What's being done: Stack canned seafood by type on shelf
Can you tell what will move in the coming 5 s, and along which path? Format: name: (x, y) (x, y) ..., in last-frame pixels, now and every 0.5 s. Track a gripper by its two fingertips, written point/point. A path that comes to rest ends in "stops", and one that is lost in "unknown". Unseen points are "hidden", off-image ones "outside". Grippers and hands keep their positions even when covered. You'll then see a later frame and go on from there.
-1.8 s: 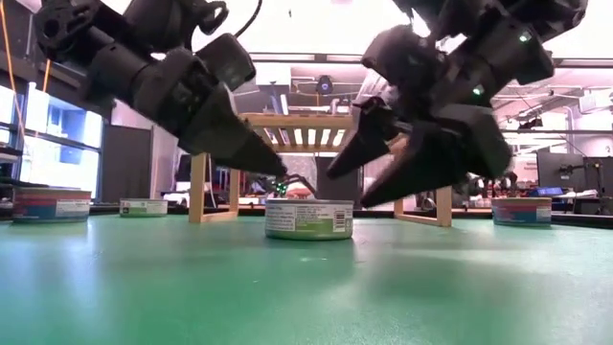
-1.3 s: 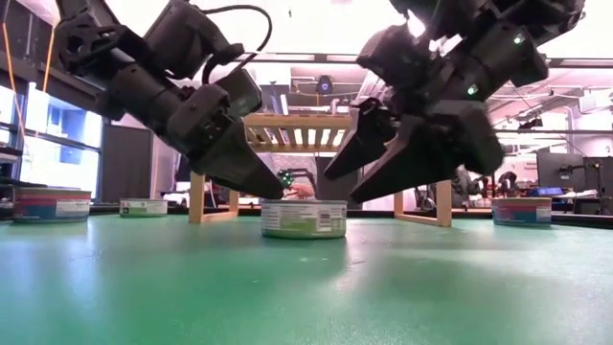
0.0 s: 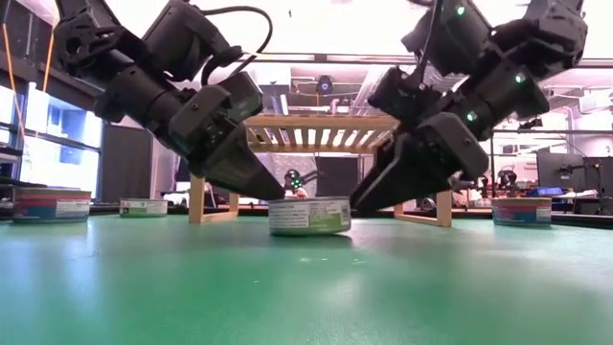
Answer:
green-labelled tuna can: (309, 216) (309, 214) (308, 204) (307, 180) (307, 156) (304, 121) (304, 95) (331, 113) (386, 109) hidden hidden
robot's left gripper: (264, 227)/(264, 225) (263, 228)/(262, 226) (261, 229)/(260, 228) (261, 229)/(259, 228) (265, 176)/(264, 174) (217, 165)/(219, 169) (204, 157)/(207, 162) (204, 155)/(206, 160) (203, 152)/(206, 157) stops
robot's right gripper: (355, 211)/(348, 206) (359, 201)/(341, 180) (351, 234)/(324, 192) (332, 230)/(316, 197) (329, 195)/(321, 177) (305, 61)/(299, 51) (309, 97)/(306, 89) (333, 113)/(330, 107) (387, 108)/(388, 102) (392, 127)/(392, 120) (397, 130)/(395, 123)

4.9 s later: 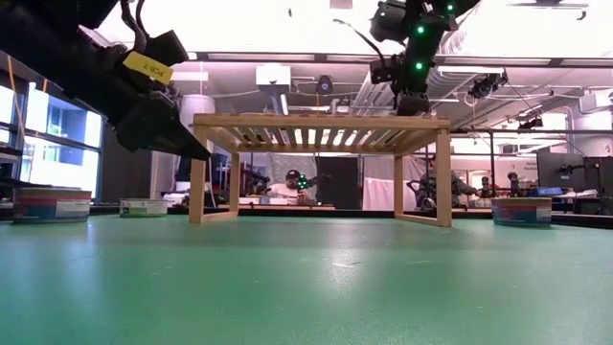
blue and red salmon can: (522, 211) (522, 211) (522, 211) (522, 211) (522, 211) (522, 211) (527, 213) (489, 215) (366, 216) (260, 215) (260, 214)
robot's left gripper: (205, 150)/(208, 155) (205, 151)/(208, 155) (205, 151)/(208, 155) (203, 156)/(207, 159) (218, 141)/(221, 144) (218, 141)/(221, 144) (218, 149)/(220, 151) (216, 115)/(215, 111) (207, 50)/(205, 34) (187, 46)/(185, 24) (180, 170)/(184, 161)
robot's right gripper: (396, 130)/(395, 123) (405, 132)/(401, 122) (383, 77)/(385, 78) (438, 68)/(443, 81) (517, 174)/(531, 173) (516, 197)/(520, 196) (518, 212)/(518, 212) (518, 197)/(518, 197) (311, 168)/(311, 168) (320, 75)/(320, 75) (362, 195)/(345, 198)

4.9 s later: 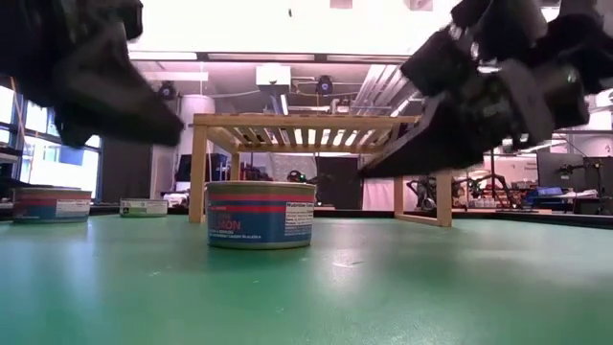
blue and red salmon can: (260, 215) (262, 211) (264, 207) (262, 174) (258, 121) (254, 69) (252, 76) (251, 99) (246, 99) (236, 99) (234, 100)
robot's left gripper: (179, 145)/(183, 134) (193, 218)/(199, 211) (208, 214)/(214, 209) (142, 180)/(146, 171) (124, 157)/(128, 147) (136, 142)/(139, 131) (140, 135)/(143, 124) (141, 134)/(144, 123) (141, 134)/(145, 123) (150, 136)/(155, 126) (181, 73)/(186, 65)
robot's right gripper: (368, 175)/(355, 181) (306, 240)/(296, 238) (255, 232)/(258, 231) (284, 190)/(289, 198) (253, 49)/(266, 85) (238, 48)/(262, 68) (239, 97)/(263, 112) (240, 101)/(263, 117) (240, 101)/(264, 117) (243, 101)/(267, 116) (270, 81)/(291, 91)

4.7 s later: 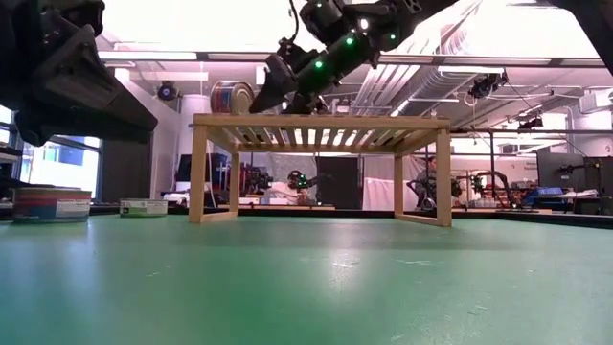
blue and red salmon can: (232, 100) (235, 100) (236, 101) (236, 101) (256, 102) (260, 105) (255, 108) (250, 110) stops
blue and red salmon can: (52, 205) (52, 205) (52, 205) (52, 205) (52, 205) (52, 205) (52, 205) (53, 205) (58, 206) (63, 206) (66, 206)
robot's left gripper: (151, 135)/(156, 125) (198, 29)/(204, 23) (217, 35)/(233, 32) (223, 81)/(246, 75) (251, 85)/(271, 72) (272, 92)/(289, 79) (264, 105)/(274, 100) (260, 102)/(269, 98) (253, 39)/(259, 33) (26, 44)/(24, 38) outside
robot's right gripper: (250, 111)/(273, 123) (296, 62)/(314, 71) (350, 46)/(356, 81) (358, 43)/(363, 80) (358, 44)/(363, 81) (359, 46)/(363, 83) (359, 49)/(364, 84) (360, 52)/(365, 87) (359, 73)/(363, 103) (344, 93)/(351, 120) (343, 88)/(350, 116)

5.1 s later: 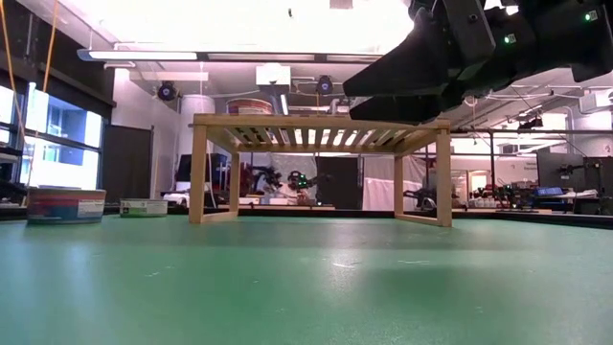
blue and red salmon can: hidden hidden (104, 217) (172, 217) (195, 215) (194, 205) (189, 185) (203, 198) (216, 211) (211, 216) (193, 216)
robot's left gripper: outside outside (171, 71)/(171, 71) (84, 118)/(84, 118) (121, 231)/(121, 231) (128, 205)/(128, 205) (59, 177)/(59, 177) (200, 148)/(200, 148) (257, 172)/(257, 172) (246, 188)/(246, 188) (245, 191)/(245, 191)
robot's right gripper: (343, 88)/(350, 116) (343, 87)/(349, 115) (343, 86)/(350, 117) (329, 140)/(298, 162) (202, 223)/(211, 227) (203, 218)/(215, 224) (211, 145)/(220, 173) (239, 200)/(240, 212) (269, 256)/(261, 250) (273, 223)/(272, 217) (211, 205)/(223, 212)

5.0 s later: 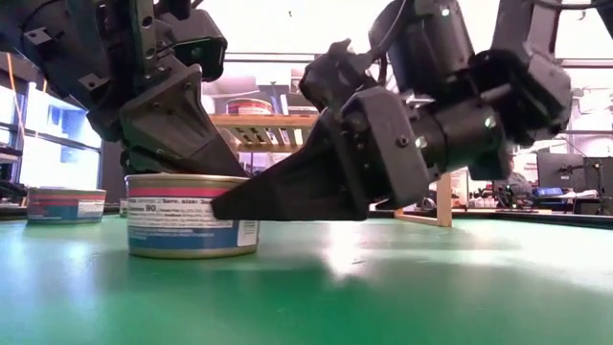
blue and red salmon can: (193, 216) (193, 215) (191, 214) (195, 215) (205, 214) (209, 212) (201, 207) (191, 211) (181, 216) (192, 216) (203, 217)
robot's left gripper: (245, 191)/(245, 191) (219, 105)/(219, 105) (130, 208)/(130, 208) (169, 234)/(169, 234) (172, 227)/(172, 227) (134, 206)/(134, 206) (170, 197)/(170, 197) (179, 194)/(179, 194) (138, 181)/(138, 181) (201, 185)/(201, 185) (197, 219)/(197, 219)
robot's right gripper: (211, 205)/(223, 212) (216, 237)/(229, 237) (211, 224)/(228, 231) (195, 226)/(212, 229) (196, 218)/(213, 222) (220, 239)/(233, 244) (208, 227)/(223, 241) (168, 233)/(191, 231) (181, 257)/(206, 246) (184, 259)/(209, 249) (247, 262)/(261, 235)

